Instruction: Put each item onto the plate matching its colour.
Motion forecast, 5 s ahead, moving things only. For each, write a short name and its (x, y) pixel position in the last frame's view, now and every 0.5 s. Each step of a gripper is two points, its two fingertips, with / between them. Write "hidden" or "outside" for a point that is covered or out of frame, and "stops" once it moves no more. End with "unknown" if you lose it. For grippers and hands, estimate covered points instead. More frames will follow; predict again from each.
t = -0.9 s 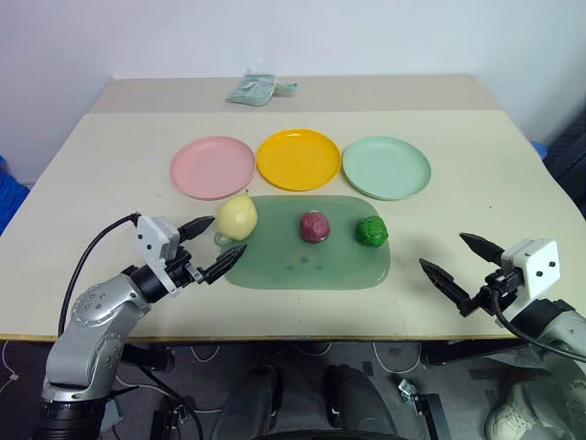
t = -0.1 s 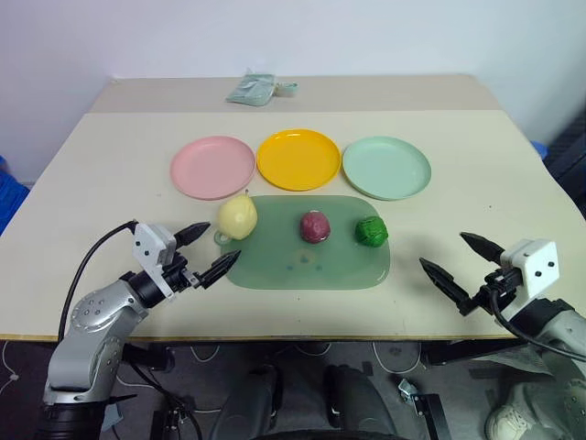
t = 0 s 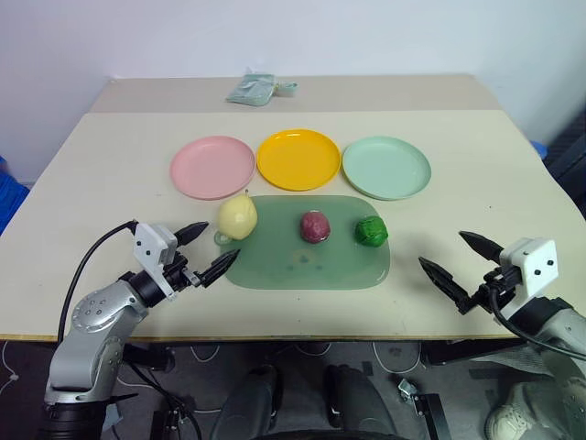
pale yellow pear: (237, 216) (237, 216) (237, 216) (242, 216) (243, 216) (243, 216) (242, 215) (242, 208) (261, 189) (280, 170) (286, 157)
left gripper: (209, 223)/(241, 248) (200, 216)/(234, 234) (193, 210)/(228, 223) (235, 185)/(269, 199) (234, 181)/(268, 194) (224, 186)/(258, 200) (220, 194)/(251, 203) (232, 193)/(254, 198) (255, 170)/(281, 172) (279, 146)/(309, 146) (276, 134)/(305, 153)
right gripper: (418, 257)/(458, 231) (382, 256)/(414, 222) (352, 257)/(376, 217) (353, 256)/(379, 215) (358, 256)/(385, 216) (360, 257)/(387, 217) (362, 257)/(388, 218) (365, 257)/(394, 218) (370, 243)/(402, 208) (375, 229)/(411, 198) (364, 220)/(401, 189)

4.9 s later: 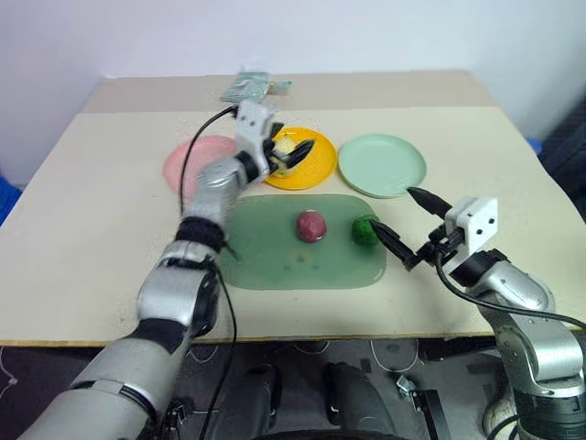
pale yellow pear: (284, 157) (294, 158) (299, 158) (299, 158) (299, 158) (299, 158) (298, 158) (298, 158) (297, 158) (296, 158) (292, 158)
reddish purple round fruit: (310, 225) (314, 225) (320, 225) (319, 222) (290, 193) (249, 167) (205, 168) (202, 174) (204, 176) (204, 178) (200, 178)
green round vegetable: (367, 230) (371, 230) (376, 232) (375, 232) (376, 232) (376, 232) (375, 232) (375, 232) (373, 230) (372, 225) (372, 198)
left gripper: (284, 124)/(315, 139) (244, 174)/(264, 208) (293, 192)/(309, 224) (305, 203)/(319, 232) (277, 181)/(293, 199) (237, 162)/(256, 168) (201, 150)/(234, 157) (226, 176)/(250, 203) (244, 203)/(255, 245) (247, 214)/(254, 261) (246, 200)/(260, 242)
right gripper: (369, 219)/(407, 189) (345, 223)/(379, 192) (371, 247)/(407, 216) (421, 280)/(465, 248) (411, 270)/(453, 238) (399, 260)/(439, 227) (390, 249)/(427, 215) (373, 247)/(407, 217) (364, 243)/(390, 221) (365, 235)/(382, 220) (366, 215)/(388, 198)

